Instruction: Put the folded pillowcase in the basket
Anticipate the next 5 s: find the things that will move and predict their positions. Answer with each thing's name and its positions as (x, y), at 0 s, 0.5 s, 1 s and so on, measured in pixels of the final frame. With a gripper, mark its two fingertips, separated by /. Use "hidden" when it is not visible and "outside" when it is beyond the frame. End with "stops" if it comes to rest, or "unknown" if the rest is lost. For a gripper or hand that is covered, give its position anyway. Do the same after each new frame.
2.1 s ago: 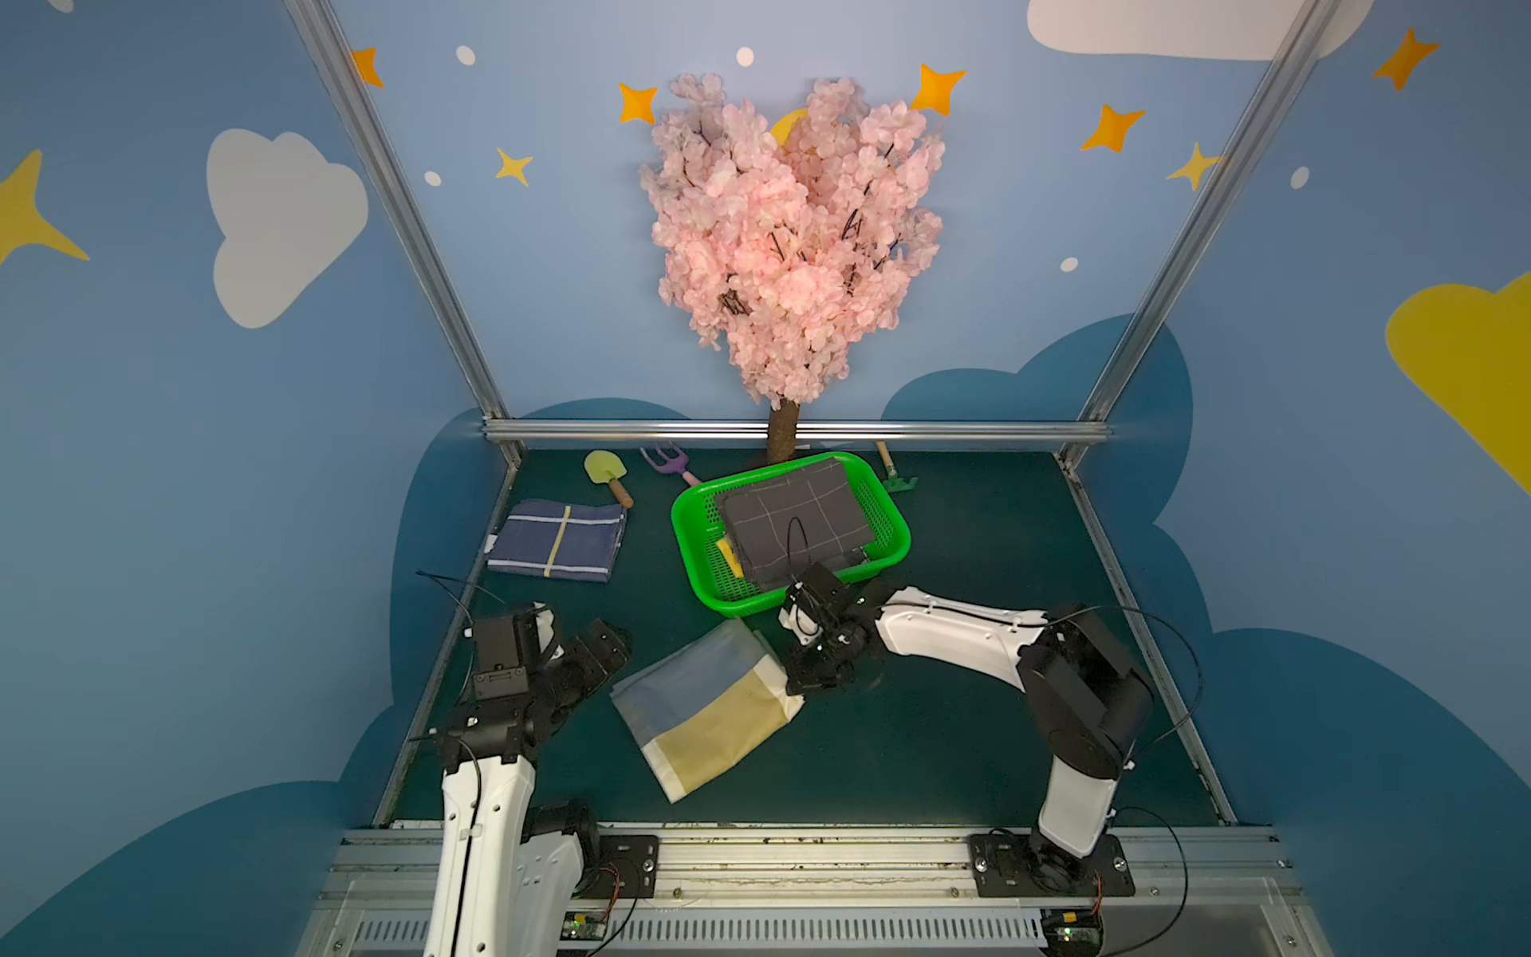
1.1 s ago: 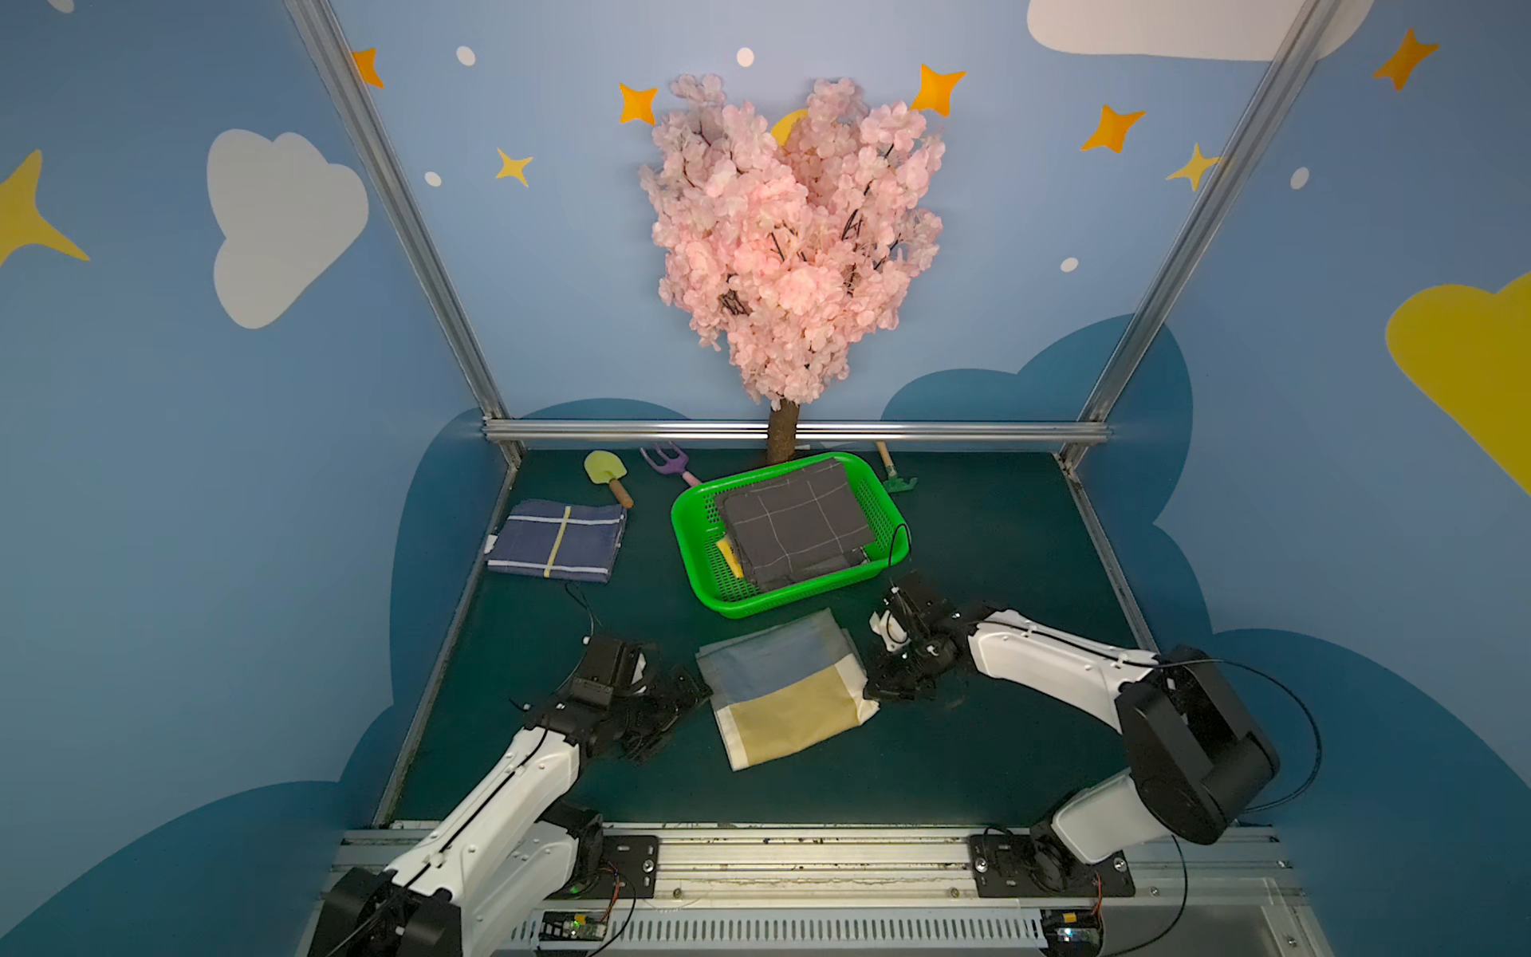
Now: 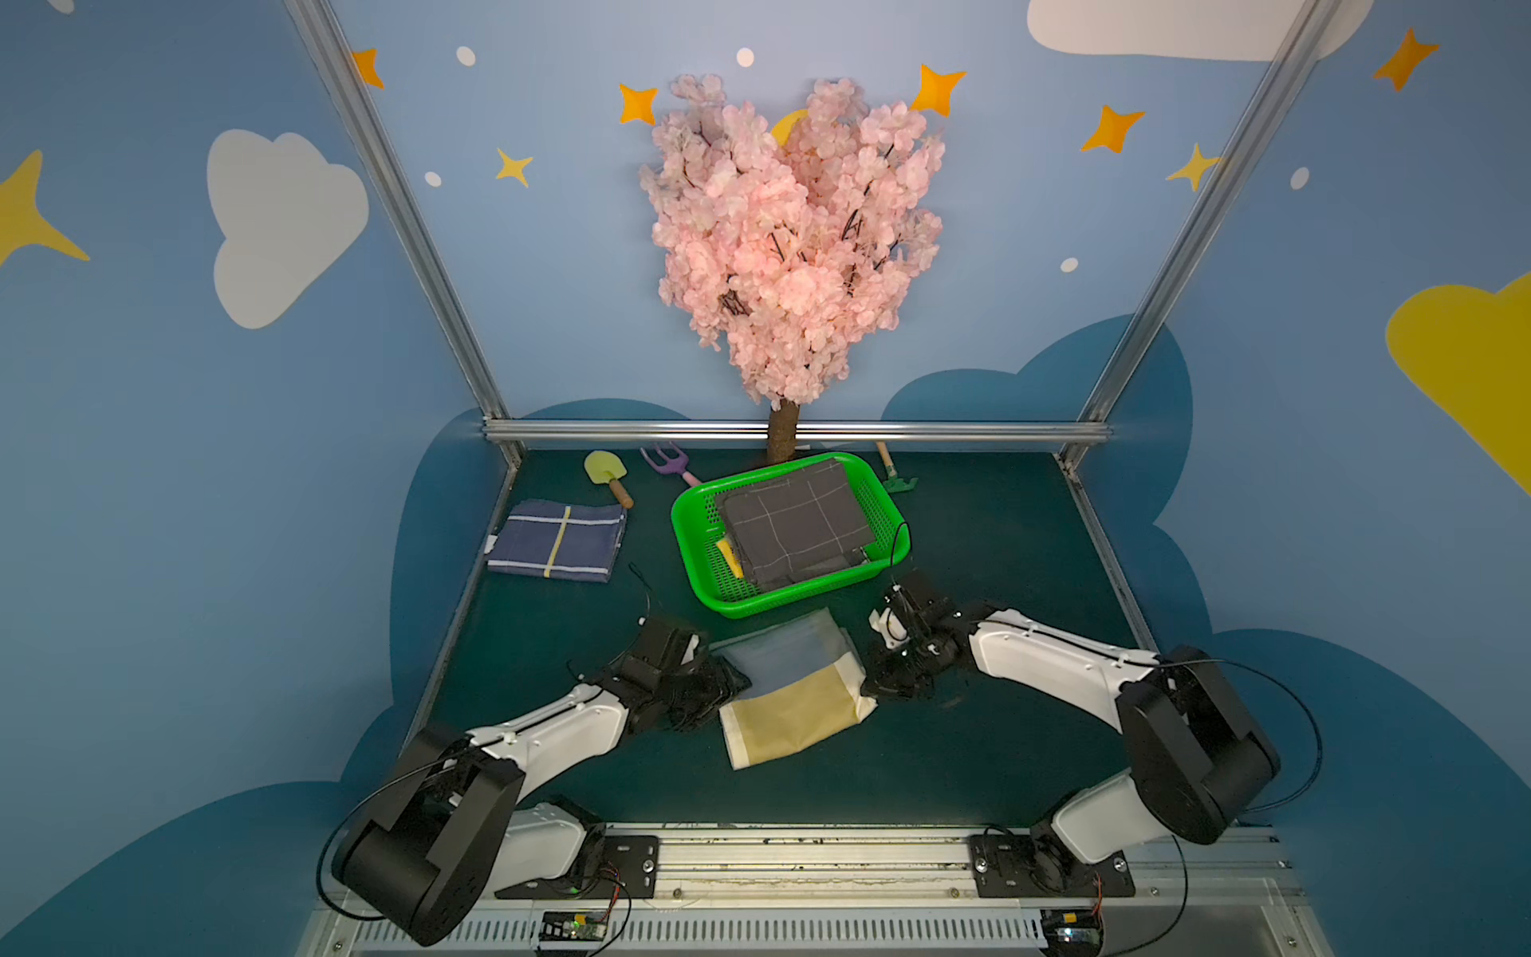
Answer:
blue and yellow folded pillowcase: (785, 689) (785, 691) (782, 696) (782, 698) (777, 701) (763, 706) (761, 711) (756, 706) (773, 629) (789, 538) (790, 515)
robot's left gripper: (726, 703)/(749, 684) (730, 706)/(731, 706) (725, 711)/(726, 711) (710, 717)/(742, 696) (701, 725)/(738, 702) (685, 737)/(723, 712) (708, 727)/(708, 726) (702, 719)/(703, 718) (724, 641)/(726, 641) (748, 540)/(749, 539) (755, 524)/(755, 523)
robot's right gripper: (863, 690)/(864, 690) (860, 691)/(860, 691) (835, 675)/(884, 681) (811, 662)/(853, 664) (803, 668)/(843, 670) (791, 676)/(825, 677) (804, 692)/(805, 692) (803, 684)/(804, 684) (813, 609)/(813, 608) (827, 506)/(827, 506) (821, 485)/(822, 485)

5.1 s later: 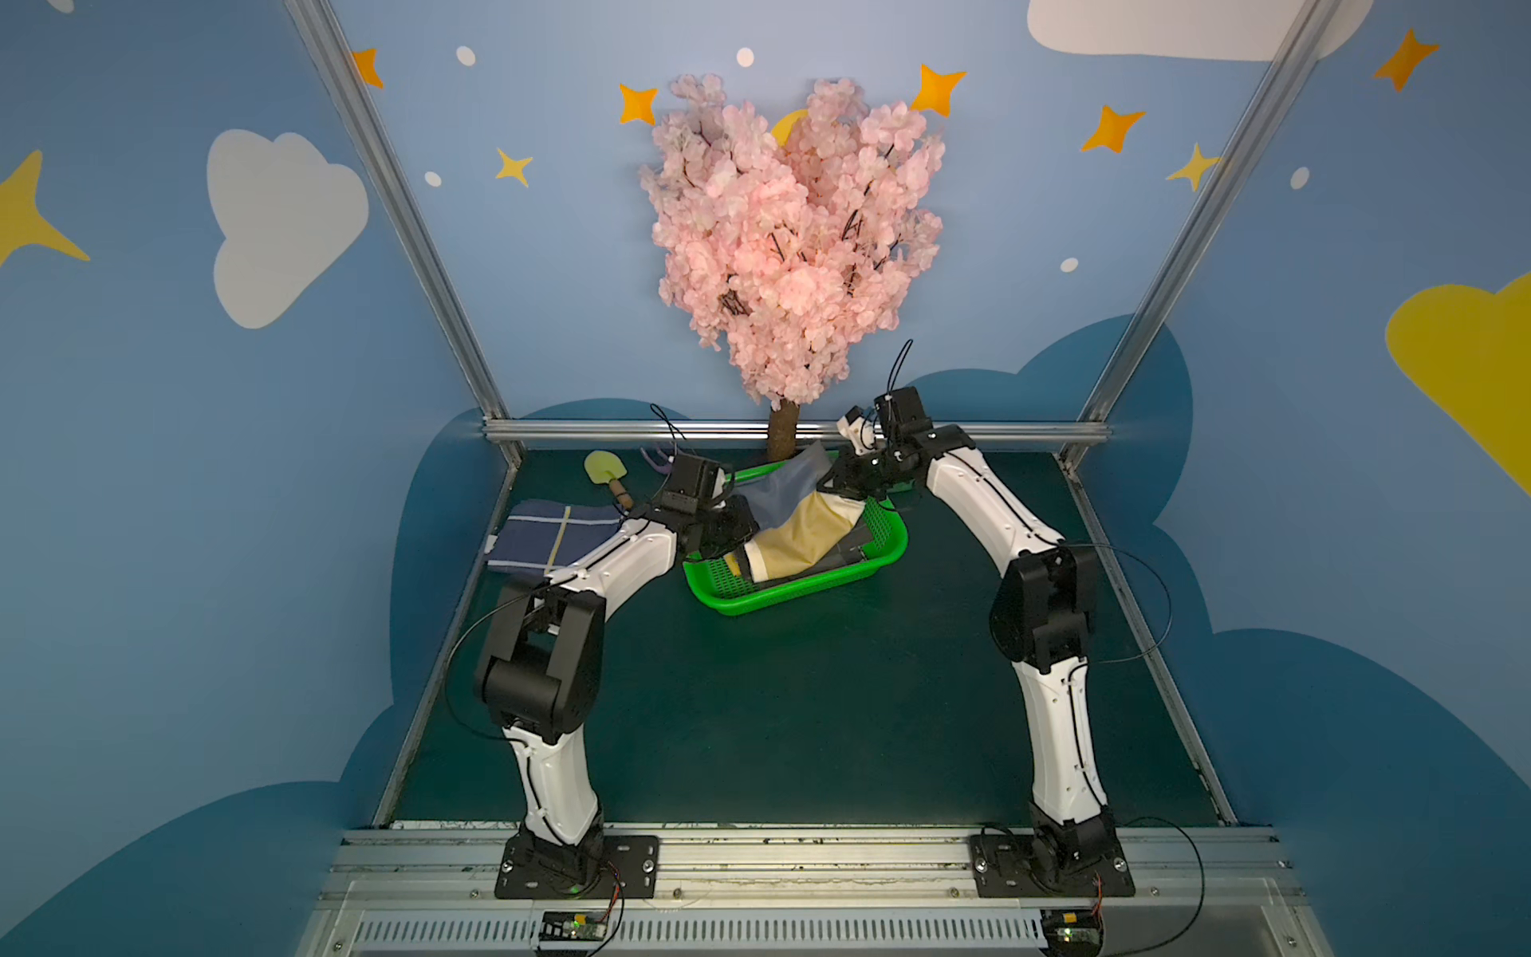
navy striped folded pillowcase: (557, 541) (557, 541) (557, 541) (557, 541) (557, 541) (558, 541) (559, 541) (574, 534) (591, 565) (639, 623) (677, 664)
robot's left gripper: (754, 526)/(755, 526) (750, 531)/(751, 531) (735, 537)/(766, 518) (697, 508)/(732, 486) (582, 546)/(619, 507) (552, 581)/(578, 535) (546, 576)/(571, 531) (556, 555)/(556, 555) (571, 588)/(571, 588) (616, 635)/(616, 635) (657, 696)/(657, 695)
robot's right gripper: (820, 486)/(820, 486) (824, 495)/(825, 495) (816, 495)/(841, 505) (813, 481)/(850, 490) (800, 471)/(839, 472) (788, 511)/(827, 511) (789, 517)/(829, 516) (791, 528)/(831, 528) (789, 547)/(830, 544) (781, 609)/(823, 601) (786, 656)/(830, 652)

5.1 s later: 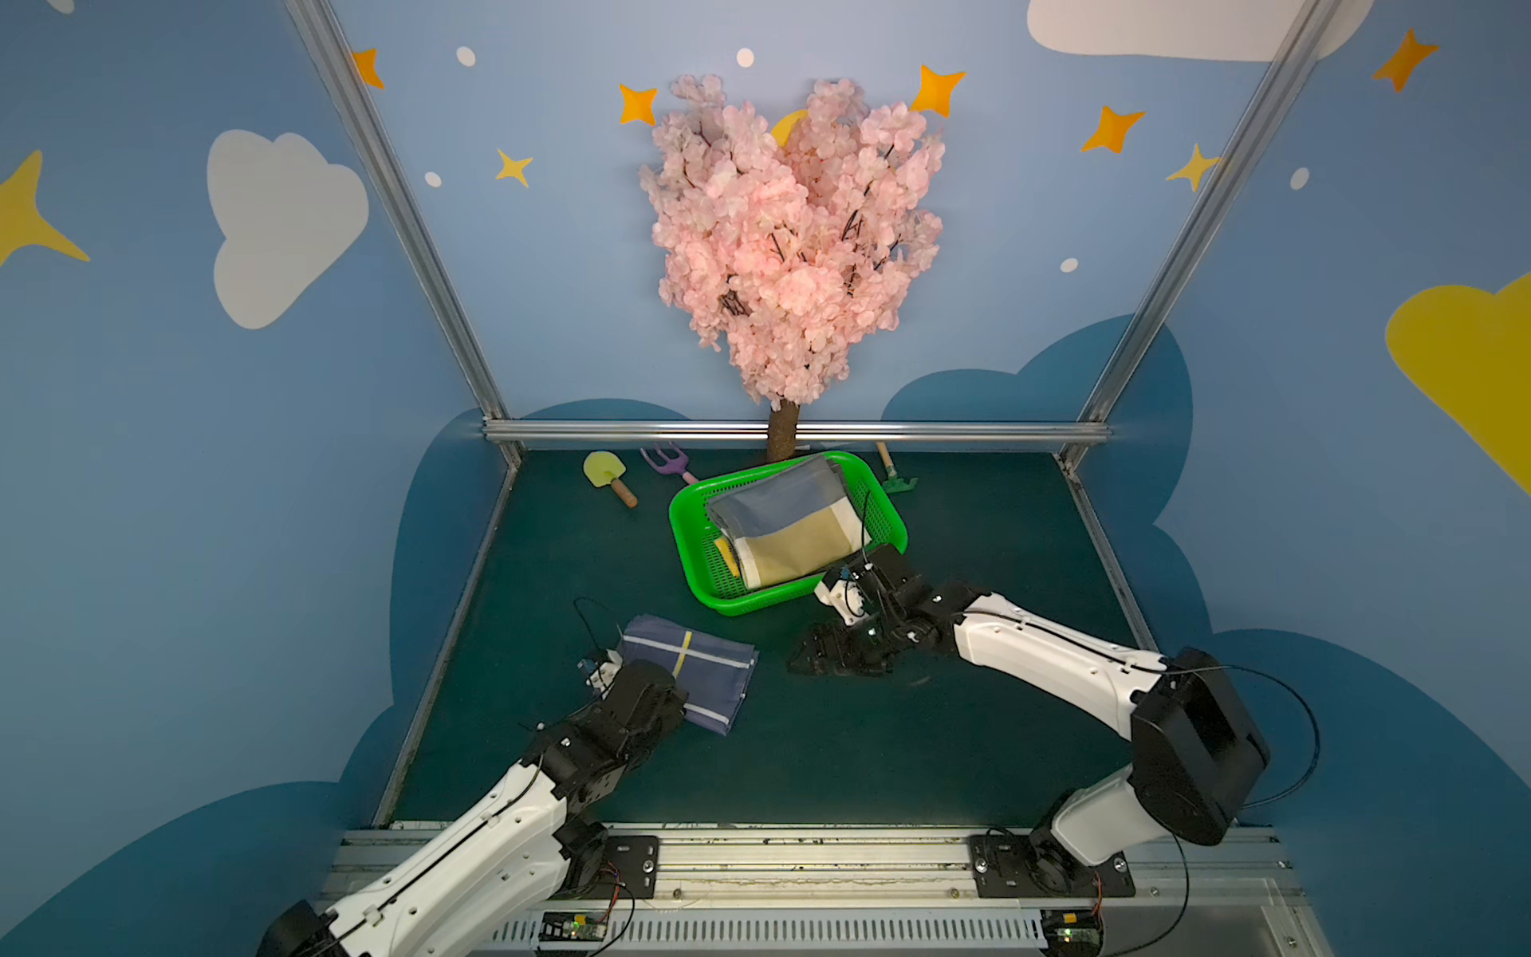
navy striped folded pillowcase: (684, 672) (727, 668) (768, 663) (775, 663) (778, 666) (789, 669) (801, 668) (809, 670) (813, 660) (806, 634) (799, 608)
robot's left gripper: (668, 699)/(668, 699) (738, 688)/(739, 688) (777, 684)/(782, 682) (783, 682)/(785, 681) (782, 684)/(786, 682) (736, 703)/(786, 673) (685, 717)/(728, 679) (736, 684)/(774, 651) (788, 689)/(789, 689) (790, 679)/(791, 678) (775, 618)/(775, 618)
robot's right gripper: (789, 668)/(833, 669) (810, 680)/(848, 697) (825, 698)/(864, 720) (800, 682)/(833, 706) (809, 688)/(816, 694) (830, 693)/(831, 693) (841, 690)/(841, 690) (844, 689)/(845, 689) (847, 686)/(848, 687) (843, 671)/(845, 671) (835, 616)/(836, 617)

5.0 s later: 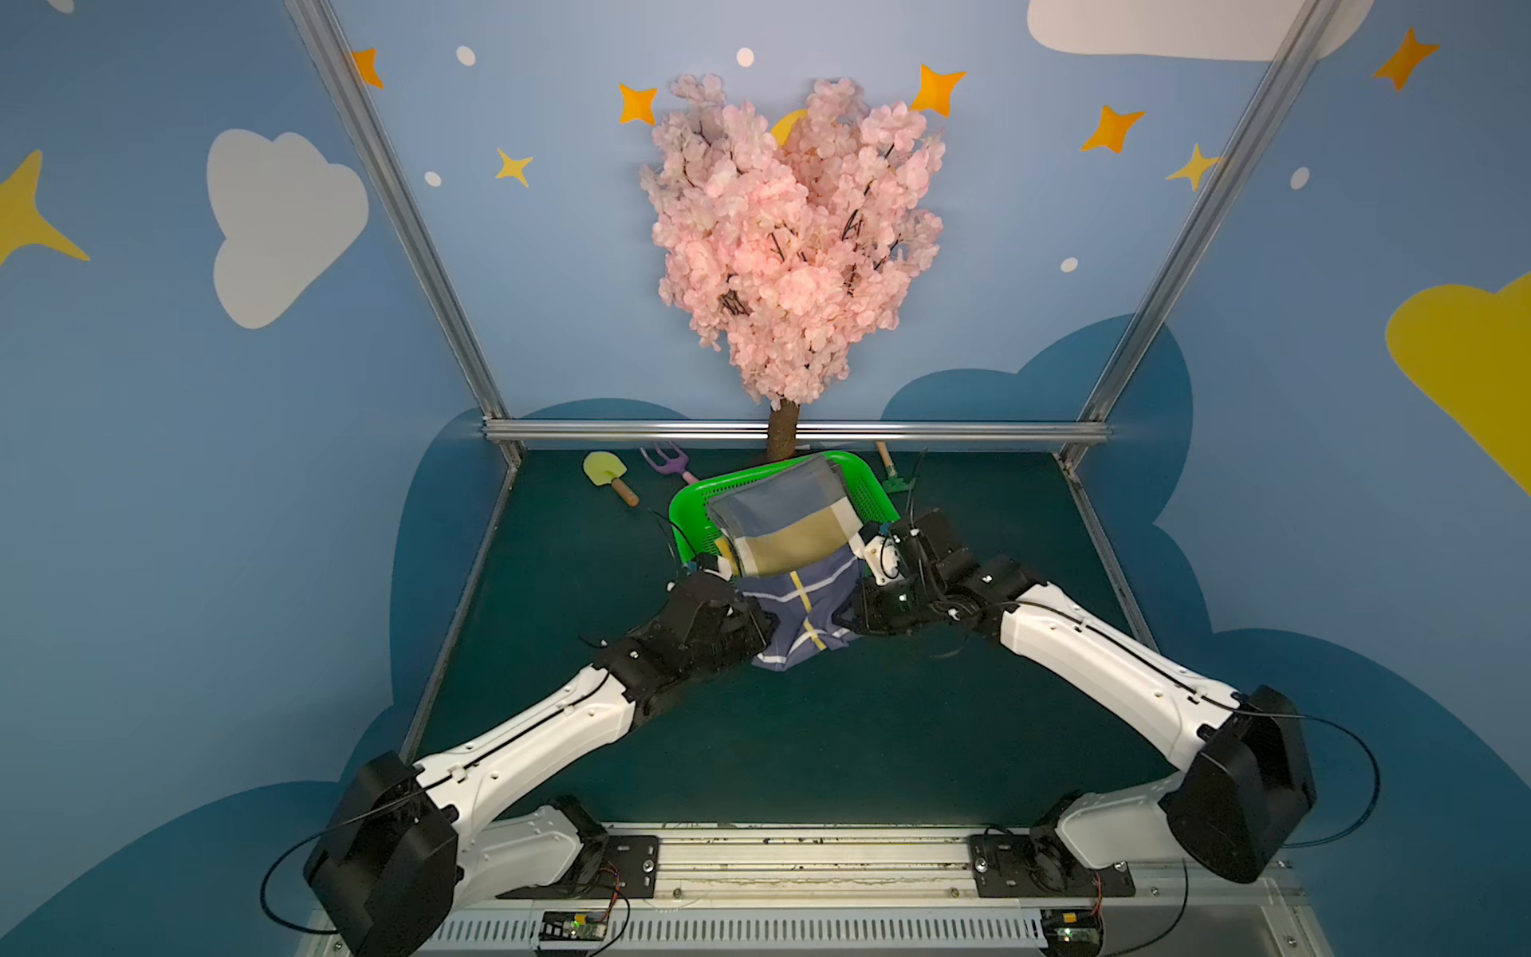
navy striped folded pillowcase: (799, 608) (787, 534) (781, 503) (781, 504) (782, 507) stops
robot's left gripper: (775, 618)/(775, 617) (746, 541)/(747, 540) (745, 517)/(746, 517) (748, 505)/(749, 505) (749, 521)/(750, 521) (733, 531)/(763, 512) (691, 508)/(732, 488) (620, 482)/(674, 467) (578, 582)/(638, 568) (577, 583)/(634, 571) (581, 587)/(638, 581)
robot's right gripper: (835, 616)/(836, 616) (822, 549)/(823, 549) (811, 516)/(812, 516) (818, 513)/(819, 513) (816, 523)/(817, 523) (809, 518)/(836, 528) (815, 506)/(857, 517) (861, 465)/(912, 468) (961, 545)/(1021, 550) (995, 560)/(1055, 572) (986, 571)/(1043, 576)

